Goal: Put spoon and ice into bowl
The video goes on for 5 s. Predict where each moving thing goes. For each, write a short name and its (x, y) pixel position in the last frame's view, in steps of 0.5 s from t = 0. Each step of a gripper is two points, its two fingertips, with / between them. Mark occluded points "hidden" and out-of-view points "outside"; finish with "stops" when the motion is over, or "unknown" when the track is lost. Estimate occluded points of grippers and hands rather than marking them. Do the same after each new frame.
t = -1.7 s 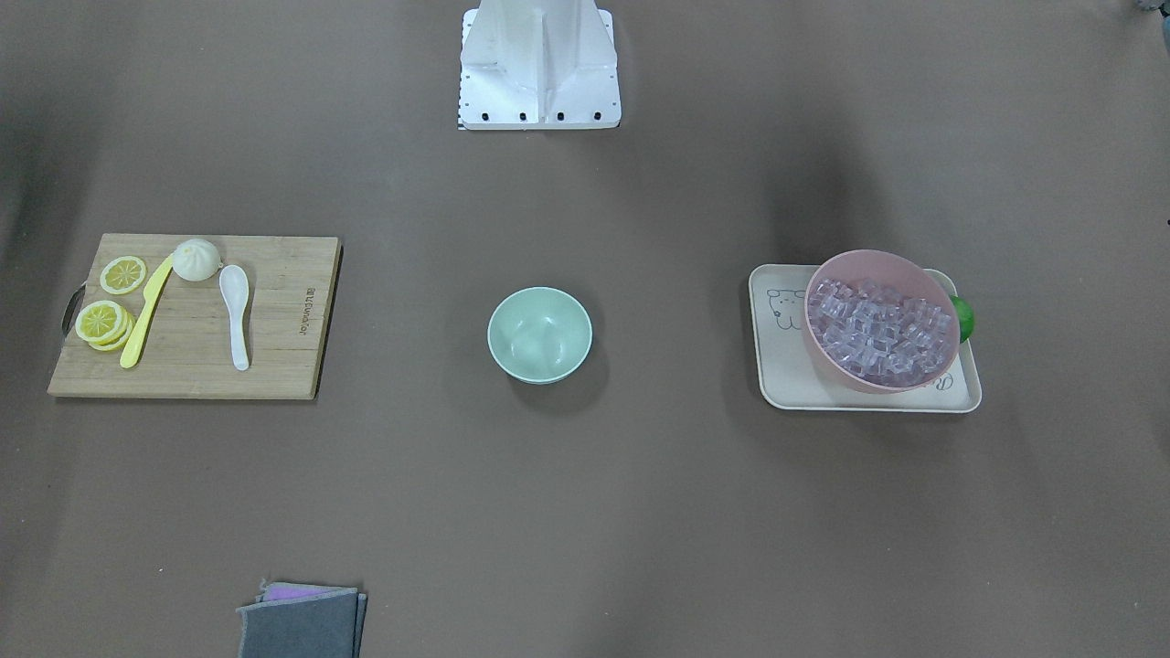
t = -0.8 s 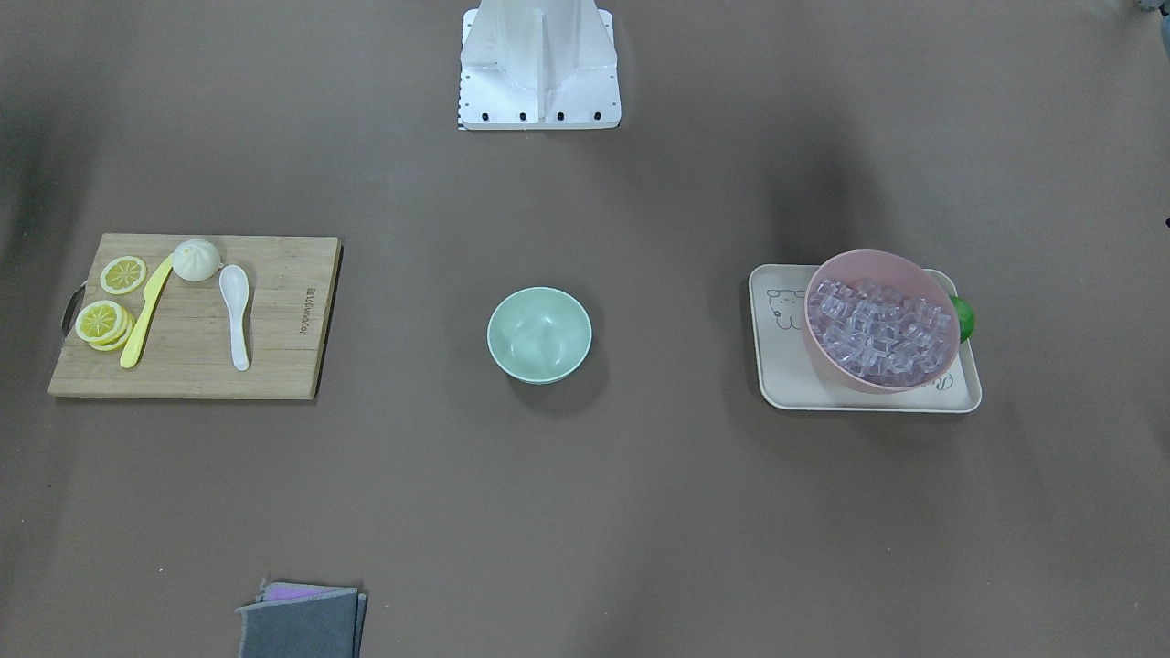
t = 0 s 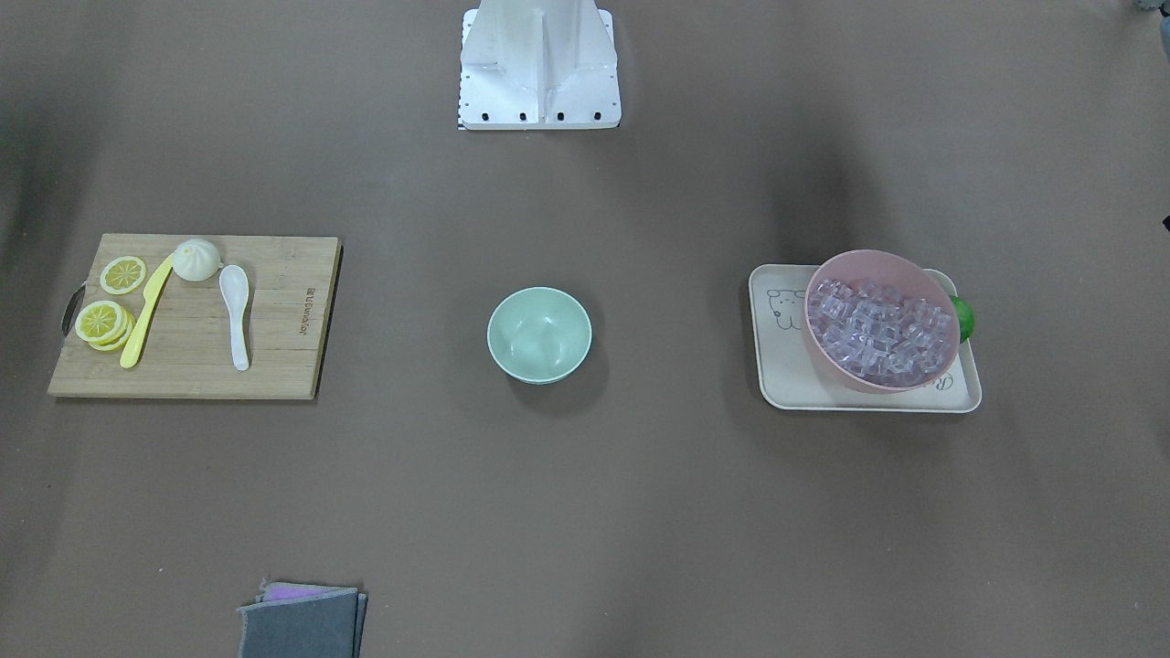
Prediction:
robot's left gripper: outside/(1168, 230) outside/(1156, 229) outside/(1123, 233) outside/(1119, 234) (1156, 271)/(1095, 262) (1076, 292)/(1017, 285) (980, 299)/(923, 304) (899, 301)/(842, 314) (878, 302)/(828, 314) (859, 297)/(818, 306) (856, 297)/(816, 306)
robot's right gripper: outside outside outside outside outside outside outside (27, 335)/outside (43, 336)/outside stops

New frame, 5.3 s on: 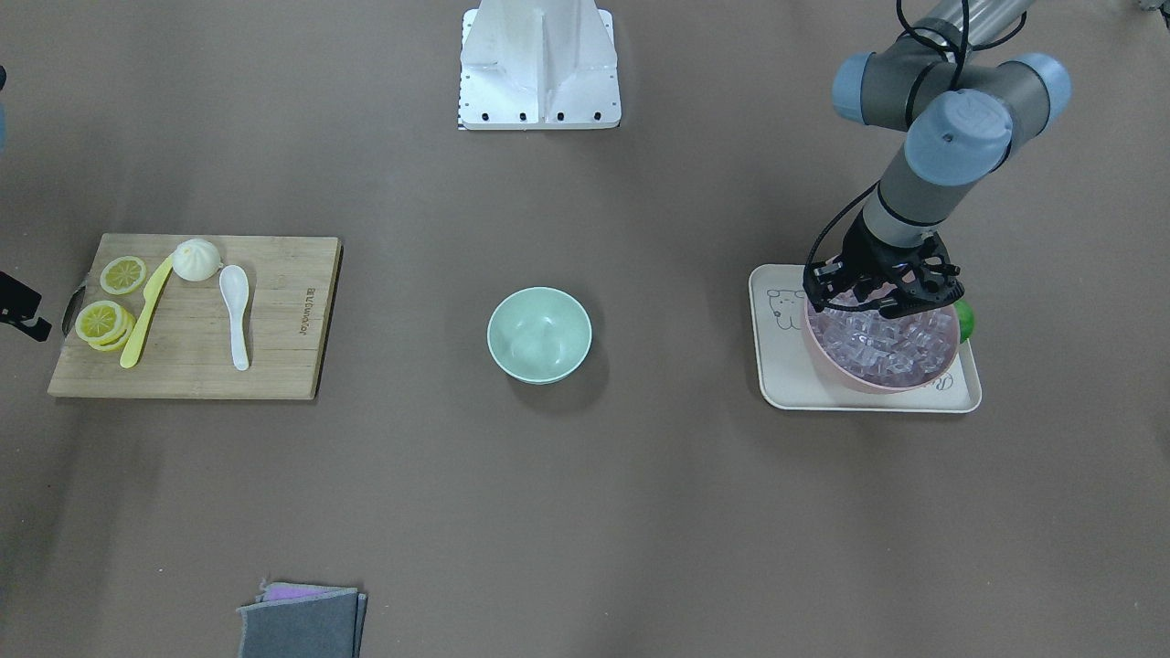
white ceramic spoon: (236, 311) (236, 311) (236, 311) (236, 311) (236, 311) (236, 311) (236, 311) (236, 311) (239, 309) (244, 307) (259, 306)
clear ice cube: (834, 307) (834, 307) (838, 307) (842, 306) (844, 306) (798, 310) (753, 315) (693, 318) (645, 319) (605, 320) (569, 323)
robot's left gripper: (855, 299)/(816, 308) (850, 301)/(819, 308) (837, 304)/(820, 308) (835, 305)/(818, 308) (856, 301)/(839, 303) (845, 302)/(826, 304) (778, 305)/(759, 308) (699, 304)/(681, 306) (652, 317)/(634, 320) (623, 314)/(605, 317) (589, 316)/(571, 318)
robot's right gripper: (43, 335)/outside (43, 335)/outside (53, 336)/outside (80, 344)/(4, 352) (159, 363)/(86, 368) (223, 359)/(156, 364) (252, 342)/(195, 350) (255, 337)/(213, 343) (254, 330)/(216, 336) (247, 326)/(236, 328) (257, 319)/(246, 321)

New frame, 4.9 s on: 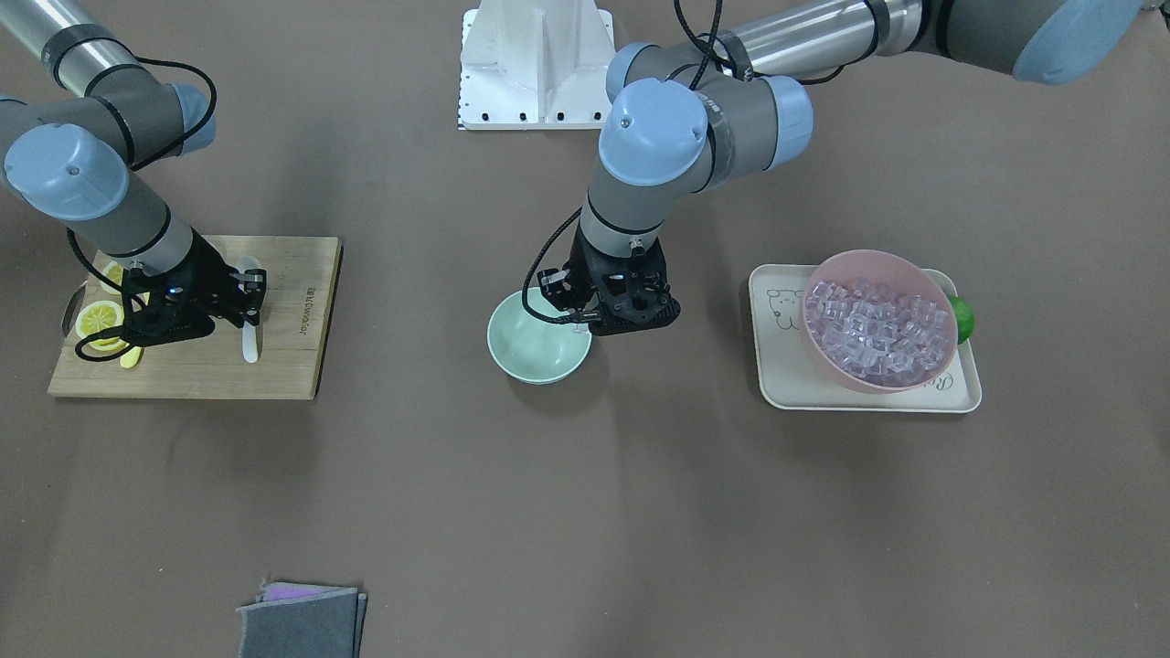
white ceramic spoon: (249, 305) (314, 310) (380, 315) (445, 319) (483, 331) (518, 343) (530, 347) stops
clear ice cube: (570, 322) (562, 332) (553, 342) (544, 352) stops
robot's left gripper: (594, 314)/(576, 316) (565, 314)/(555, 314) (633, 295)/(581, 294) (784, 279)/(718, 272) (835, 280)/(770, 272) (838, 281)/(773, 273) (909, 287)/(842, 280) (1069, 267)/(998, 254) (1164, 227)/(1091, 213) outside/(1122, 202) outside/(1125, 200)
robot's right gripper: (255, 321)/(244, 323) (261, 322)/(251, 324) (328, 328)/(317, 330) (442, 337)/(430, 336) (522, 363)/(511, 360) (523, 361)/(492, 356) (363, 332)/(297, 332) (130, 333)/(55, 343) outside outside outside

